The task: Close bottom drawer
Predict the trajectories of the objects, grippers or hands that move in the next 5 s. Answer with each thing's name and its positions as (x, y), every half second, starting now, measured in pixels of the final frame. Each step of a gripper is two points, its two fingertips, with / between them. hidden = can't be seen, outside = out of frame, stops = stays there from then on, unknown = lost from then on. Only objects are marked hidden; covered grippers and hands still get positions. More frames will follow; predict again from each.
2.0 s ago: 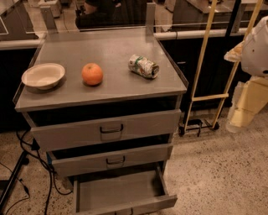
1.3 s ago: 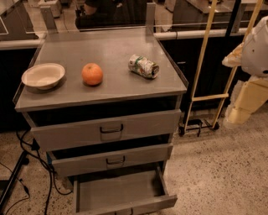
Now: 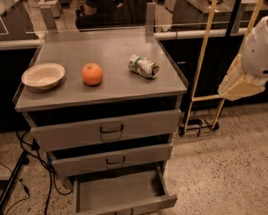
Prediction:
robot gripper with yellow fingers: (219, 90)/(220, 95) (216, 105)/(217, 110) (203, 142)/(204, 147) (192, 172)/(193, 177) (192, 178)/(193, 183) (188, 193)/(188, 198) outside outside outside outside outside

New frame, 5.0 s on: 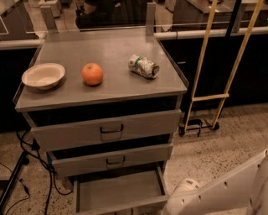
grey drawer with black handle: (121, 193) (121, 193) (121, 193) (121, 193) (121, 193) (121, 193) (121, 193) (121, 193) (121, 193) (120, 190) (119, 186)
robot gripper with yellow fingers: outside outside outside outside outside outside outside (153, 211)/(155, 213) (152, 209)/(154, 212) (151, 202)/(153, 206) (148, 194)/(150, 197)

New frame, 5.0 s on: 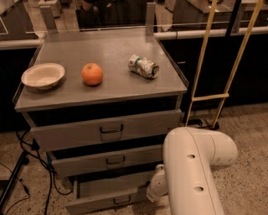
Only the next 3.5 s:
grey drawer with black handle: (119, 186) (118, 185) (118, 183) (117, 178) (116, 177) (116, 176) (116, 174) (116, 174)
robot gripper with yellow fingers: (148, 194)/(150, 197) (149, 192)/(151, 196) (149, 186)/(151, 190) (149, 179)/(151, 183) (150, 178)/(152, 181) (151, 175)/(153, 179) (152, 171)/(153, 175) (152, 174)/(154, 177)

